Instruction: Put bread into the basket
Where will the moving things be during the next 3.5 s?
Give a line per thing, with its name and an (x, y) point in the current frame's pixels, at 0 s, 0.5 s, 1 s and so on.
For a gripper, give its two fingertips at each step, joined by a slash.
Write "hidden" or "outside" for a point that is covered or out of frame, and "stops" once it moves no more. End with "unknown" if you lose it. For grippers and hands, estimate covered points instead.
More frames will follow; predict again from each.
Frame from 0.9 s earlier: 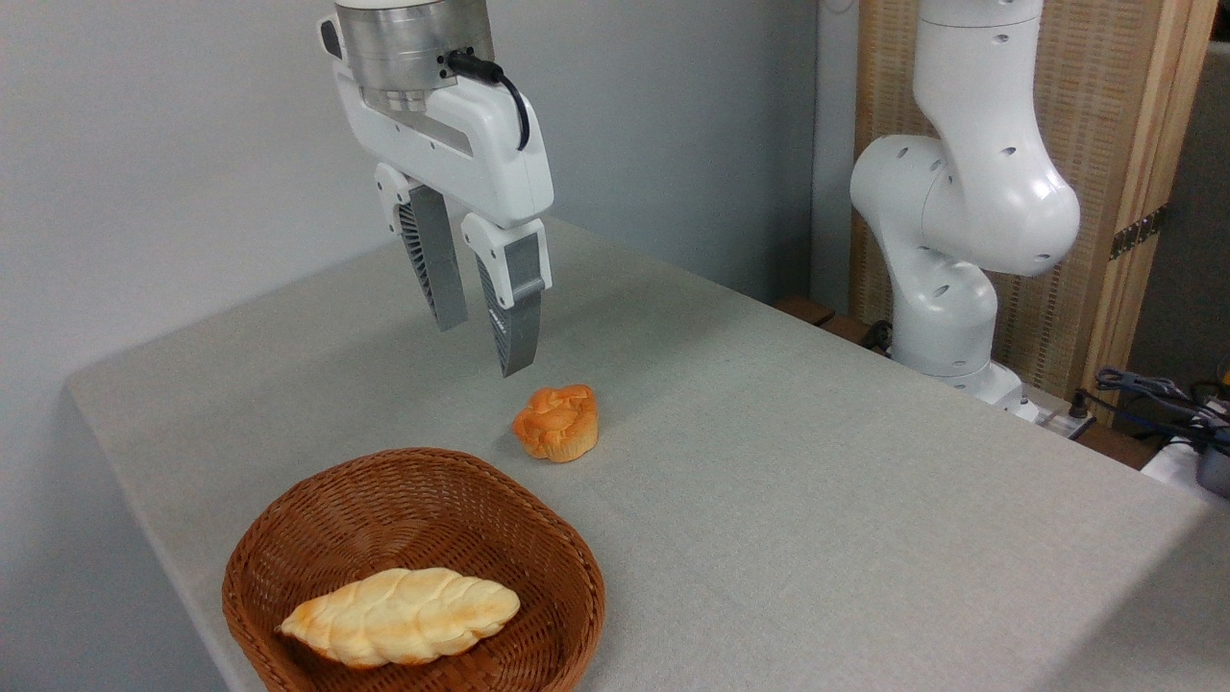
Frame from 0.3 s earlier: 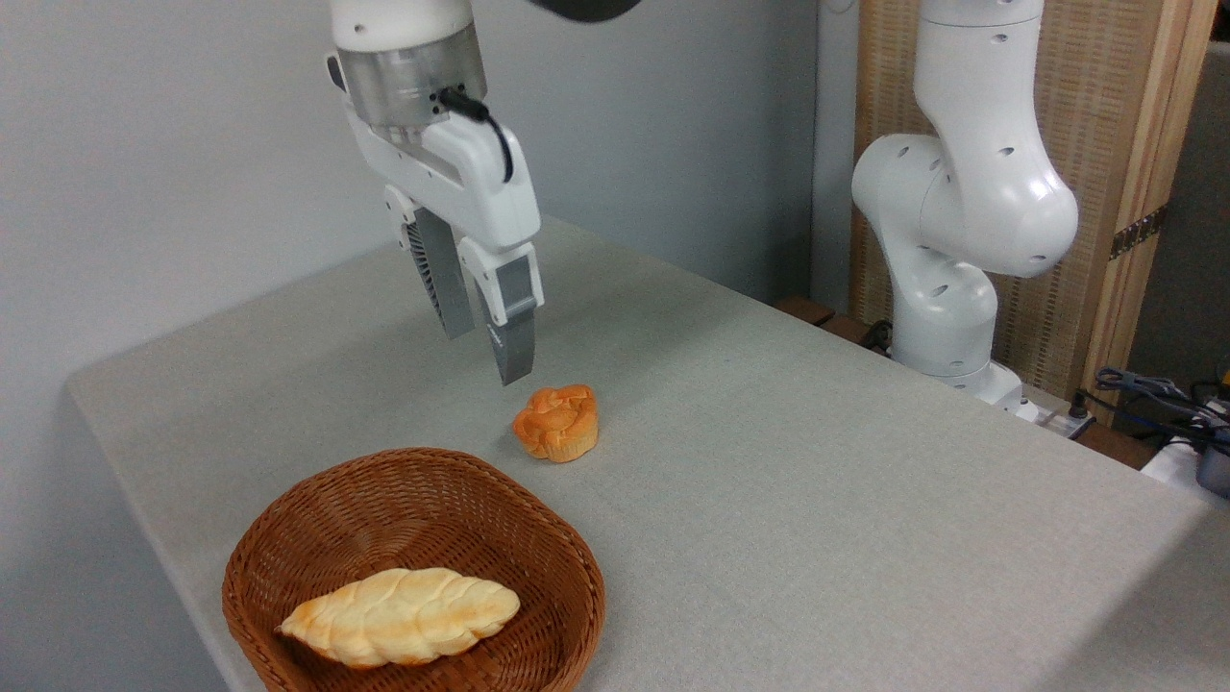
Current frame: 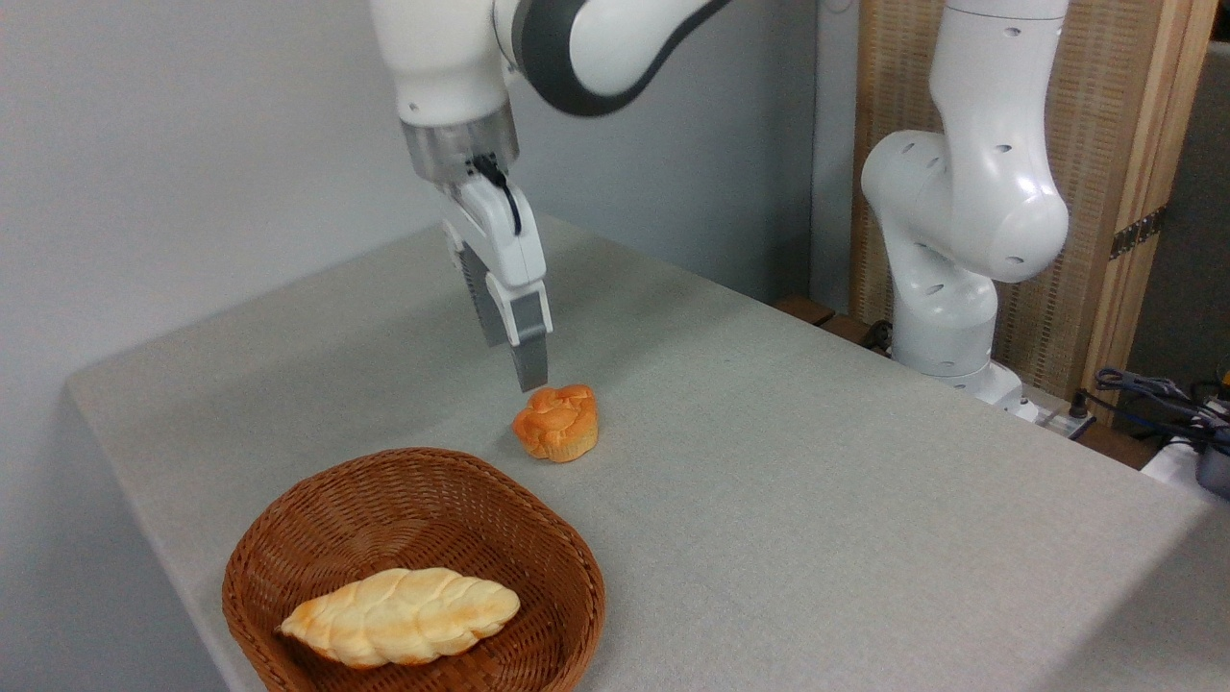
small orange bread bun: (557, 423) (557, 423) (559, 423) (470, 423) (381, 423) (381, 456) (403, 497) (425, 538)
robot gripper: (534, 388)/(496, 344) (563, 450)/(538, 400) (561, 442)/(546, 411) (475, 443)/(458, 410) (388, 444)/(371, 410) (397, 422)/(368, 382) (429, 395)/(386, 348) (461, 367)/(404, 313)

